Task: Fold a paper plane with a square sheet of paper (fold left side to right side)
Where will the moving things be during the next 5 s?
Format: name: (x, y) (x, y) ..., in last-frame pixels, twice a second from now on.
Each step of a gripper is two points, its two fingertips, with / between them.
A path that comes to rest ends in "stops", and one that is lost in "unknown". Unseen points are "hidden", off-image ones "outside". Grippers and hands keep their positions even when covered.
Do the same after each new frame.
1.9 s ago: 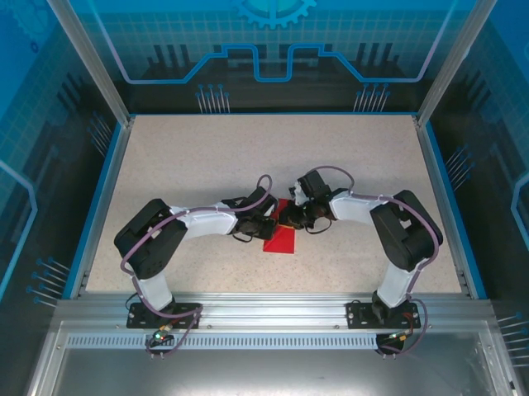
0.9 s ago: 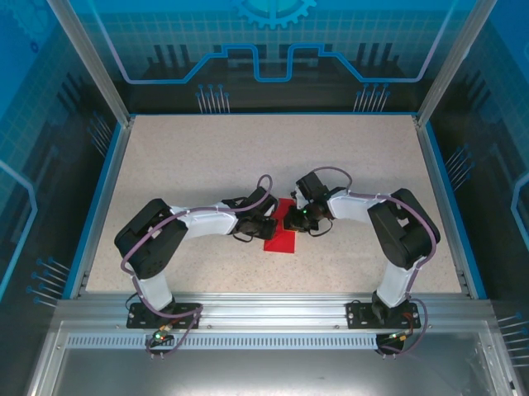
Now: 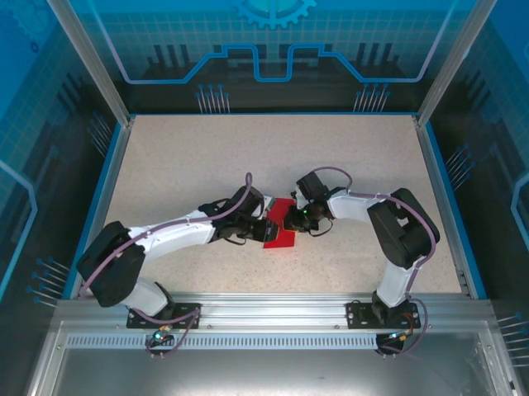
robot's left gripper: (268, 232)/(275, 234) (277, 241)/(284, 243) (272, 248)/(278, 250) (274, 241)/(280, 242) (271, 244)/(278, 245) (270, 244)/(276, 245) stops
robot's right gripper: (286, 229)/(288, 229) (286, 229)/(288, 229) (286, 229)/(288, 229) (286, 229)/(288, 229) (285, 229)/(288, 229) (285, 229)/(288, 229) (286, 228)/(288, 229) (283, 228)/(285, 228) (277, 239)/(278, 239) (277, 238)/(279, 239) (280, 236)/(282, 236)

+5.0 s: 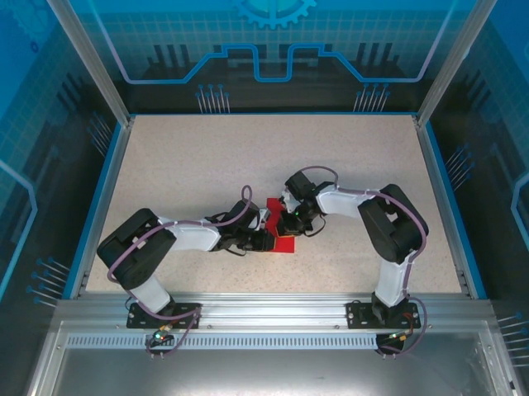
robot's left gripper: (269, 245)/(273, 246) (269, 246)/(273, 246) (267, 247)/(271, 247) (265, 248)/(269, 248) (256, 255)/(260, 255) (269, 241)/(273, 242) (268, 249)/(272, 249) stops
robot's right gripper: (280, 236)/(282, 236) (298, 225)/(300, 225) (281, 227)/(283, 227) (282, 235)/(284, 235) (286, 233)/(288, 234) (286, 233)/(288, 234) (286, 233)/(288, 233) (278, 236)/(279, 237) (275, 239)/(276, 239) (284, 234)/(286, 234) (296, 226)/(298, 226)

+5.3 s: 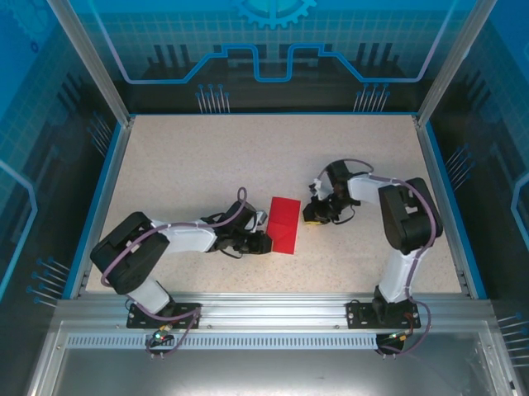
red paper sheet: (283, 225) (282, 225) (282, 225) (282, 225) (282, 224) (291, 196) (288, 170) (281, 168) (277, 174) (274, 179) (272, 196)
robot's left gripper: (265, 248)/(270, 248) (260, 218)/(272, 219) (270, 223)/(277, 224) (268, 223)/(269, 223) (264, 223)/(267, 223) (239, 200)/(261, 196) (254, 193)/(267, 189) (269, 191)/(273, 191) (270, 191)/(271, 191) (264, 199)/(265, 199) (250, 215)/(250, 215)
robot's right gripper: (303, 222)/(306, 223) (312, 213)/(323, 216) (305, 222)/(319, 226) (291, 226)/(305, 229) (281, 224)/(287, 226) (295, 198)/(295, 198) (298, 172)/(298, 171) (290, 177)/(290, 177) (290, 181)/(290, 179) (326, 183)/(346, 183) (357, 200)/(385, 208)

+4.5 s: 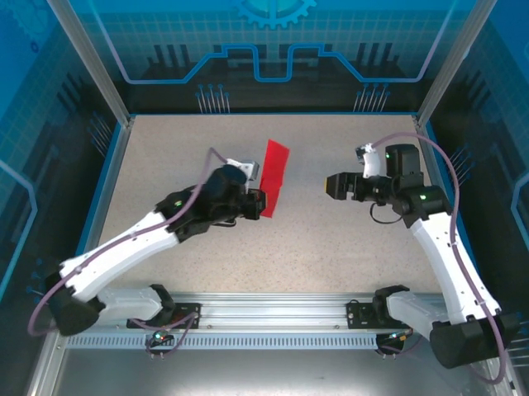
red paper sheet: (274, 179) (272, 196) (271, 214) (272, 218) (274, 220) (274, 220) (273, 221) (272, 222) stops
robot's left gripper: (264, 199)/(264, 199) (250, 215)/(250, 216) (267, 226)/(271, 228) (280, 223)/(298, 228) (235, 218)/(256, 212) (237, 218)/(254, 208) (240, 222)/(257, 212) (252, 221)/(268, 213) (255, 225)/(271, 218) (253, 226)/(269, 220) (254, 227)/(269, 222)
robot's right gripper: (326, 183)/(347, 183) (357, 200)/(385, 208) (358, 208)/(385, 217) (354, 209)/(380, 219) (293, 211)/(309, 211) (269, 199)/(281, 199) (273, 201)/(284, 201) (275, 204)/(283, 204) stops

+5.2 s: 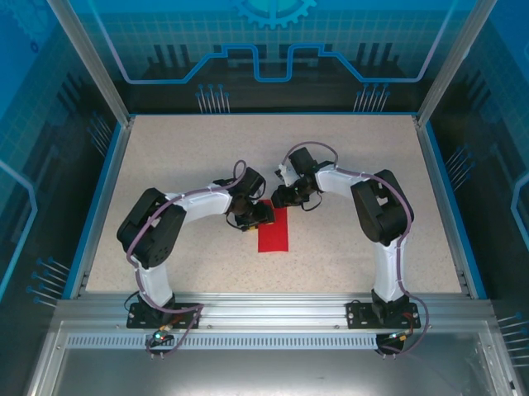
robot's left gripper: (257, 228)/(270, 223) (257, 227)/(269, 223) (253, 229)/(268, 224) (255, 232)/(270, 228) (258, 233)/(270, 229) (258, 232)/(268, 229) (260, 231)/(262, 231) stops
robot's right gripper: (274, 206)/(280, 205) (273, 206)/(280, 206) (273, 207)/(280, 206) (273, 207)/(280, 206) (273, 207)/(279, 206) (273, 207)/(279, 206) (272, 207)/(280, 206) (286, 210)/(298, 206) (277, 273)/(286, 254) (259, 269)/(264, 252) (263, 252)/(263, 250)

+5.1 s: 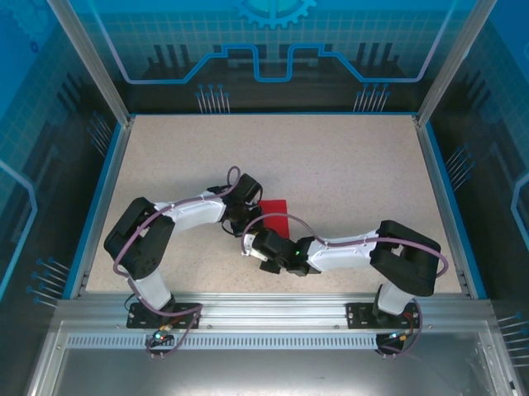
robot's left gripper: (260, 231)/(260, 231) (250, 226)/(260, 222) (274, 212)/(279, 211) (275, 218)/(280, 217) stops
robot's right gripper: (263, 251)/(263, 251) (265, 253)/(265, 253) (266, 253)/(266, 253) (269, 249)/(269, 249) (280, 230)/(280, 230) (287, 230)/(287, 230) stops

